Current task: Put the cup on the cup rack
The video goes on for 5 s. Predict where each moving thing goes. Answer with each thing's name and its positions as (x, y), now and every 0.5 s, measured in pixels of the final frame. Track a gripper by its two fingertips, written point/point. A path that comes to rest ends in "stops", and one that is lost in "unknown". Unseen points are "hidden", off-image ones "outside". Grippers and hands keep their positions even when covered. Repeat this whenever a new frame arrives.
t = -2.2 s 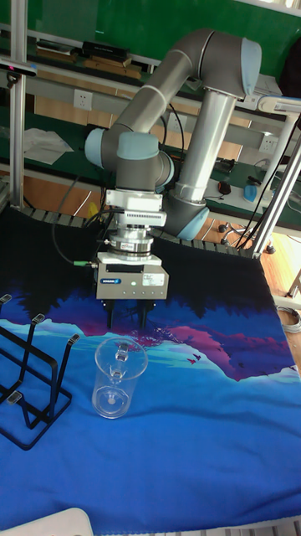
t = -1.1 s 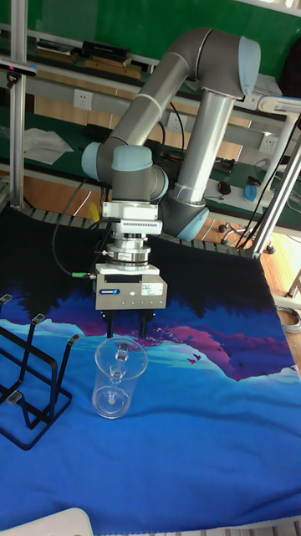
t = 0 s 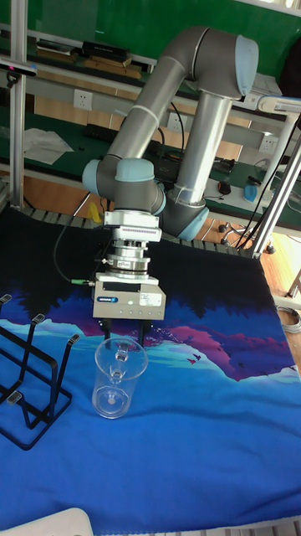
robot gripper: (107, 348)/(141, 348) (109, 350)/(139, 350) (110, 352)/(136, 353) (112, 355)/(135, 356) (107, 354)/(130, 356) (103, 353)/(125, 356) (100, 351)/(122, 355) (97, 349)/(119, 354) (96, 348)/(119, 354) (101, 350)/(123, 355) (106, 351)/(128, 357)

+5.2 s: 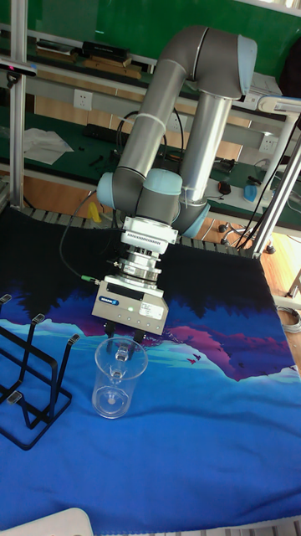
robot gripper: (108, 352)/(130, 358) (109, 353)/(131, 359) (110, 355)/(133, 360) (111, 357)/(134, 361) (113, 358)/(135, 362) (117, 359)/(132, 361) (117, 359)/(131, 361) (117, 359)/(131, 360) (116, 359)/(129, 360) (112, 359)/(126, 360) (111, 359)/(126, 361)

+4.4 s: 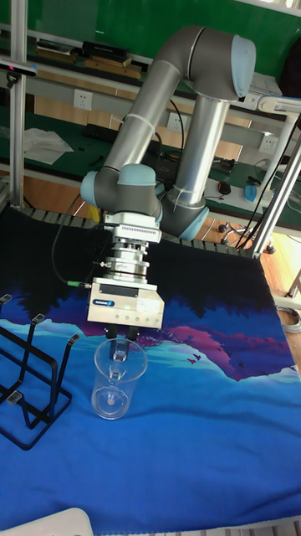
robot gripper: (112, 359)/(126, 360) (112, 359)/(126, 360) (111, 360)/(126, 361) (111, 360)/(127, 362) (110, 361)/(127, 362) (110, 361)/(128, 363) (110, 362)/(128, 363) (109, 362)/(128, 364) stops

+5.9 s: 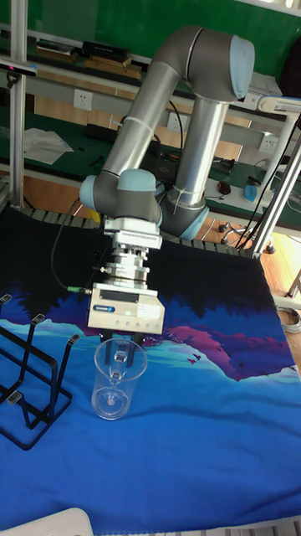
robot gripper: (107, 365)/(130, 366) (109, 364)/(126, 366) (111, 362)/(131, 364) (111, 362)/(133, 364) (110, 363)/(133, 364) (108, 364)/(132, 365) (106, 365)/(130, 366) (104, 365)/(127, 368) (105, 367)/(123, 369) (108, 367)/(121, 369) (111, 367)/(124, 368)

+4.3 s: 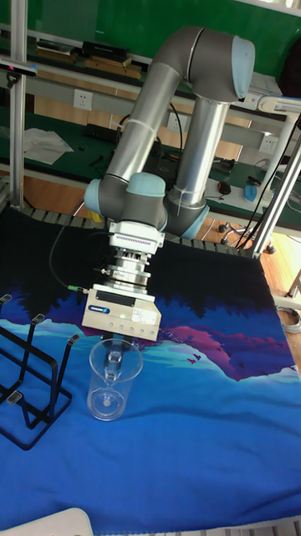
clear plastic cup with handle: (112, 380) (114, 382) (115, 384) (114, 386) (113, 389) (111, 394) (109, 399) (108, 400) (107, 399) (106, 398) (105, 396)
robot gripper: (106, 367)/(119, 369) (109, 367)/(123, 369) (113, 367)/(126, 368) (113, 366)/(127, 368) (113, 366)/(127, 368) (113, 366)/(127, 368) (113, 366)/(127, 367) (113, 365)/(127, 367) (113, 364)/(127, 366) stops

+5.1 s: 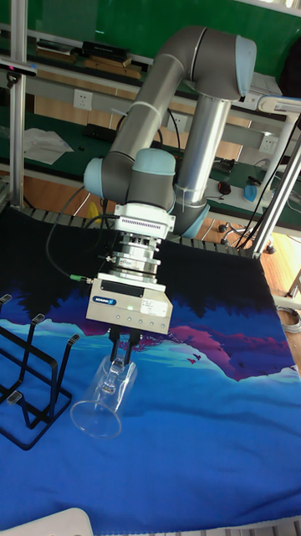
clear plastic cup with handle: (105, 396) (106, 389) (106, 382) (107, 378) (108, 373) (109, 365) (111, 357) (112, 349) (113, 343) (114, 336) (115, 330)
robot gripper: (112, 361)/(127, 364) (112, 357)/(126, 359) (112, 352)/(126, 354) (113, 348)/(127, 351) (114, 343)/(128, 346) (115, 335)/(130, 339) (117, 328)/(131, 331) (118, 320)/(132, 323) (119, 314)/(133, 318) (120, 308)/(134, 311) (120, 301)/(134, 304)

